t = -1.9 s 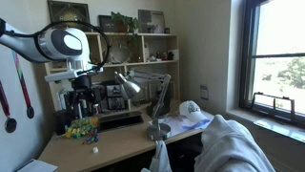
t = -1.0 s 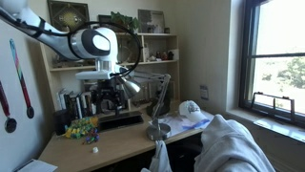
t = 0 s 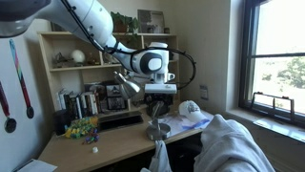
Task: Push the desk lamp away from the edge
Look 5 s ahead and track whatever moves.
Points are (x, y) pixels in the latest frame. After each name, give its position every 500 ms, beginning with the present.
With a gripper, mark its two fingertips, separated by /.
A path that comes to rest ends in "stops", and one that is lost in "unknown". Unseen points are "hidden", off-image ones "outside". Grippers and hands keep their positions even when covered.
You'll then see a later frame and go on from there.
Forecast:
gripper: (166, 111)/(150, 111) (166, 112)/(151, 112) (169, 119)/(154, 119) (171, 128)/(157, 129) (170, 129)/(157, 132) (167, 127)/(154, 130) (164, 127)/(152, 129) (161, 126)/(150, 128) (159, 127)/(153, 128) (158, 127)/(155, 128) (154, 125)/(151, 126)

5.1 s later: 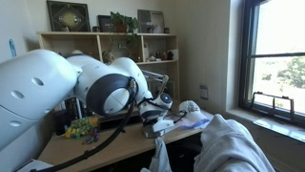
silver desk lamp: (145, 102) (142, 102) (142, 101) (143, 100) (146, 99) (149, 98) (152, 98) stops
gripper: (153, 125)/(150, 126) (150, 124)/(148, 125) (149, 123)/(147, 124) (149, 121)/(147, 122) (157, 118)/(155, 119) (162, 116)/(156, 118) (165, 106)/(155, 110) (167, 106)/(157, 109) (171, 109)/(160, 112) (175, 112)/(163, 115) (167, 116)/(154, 118)

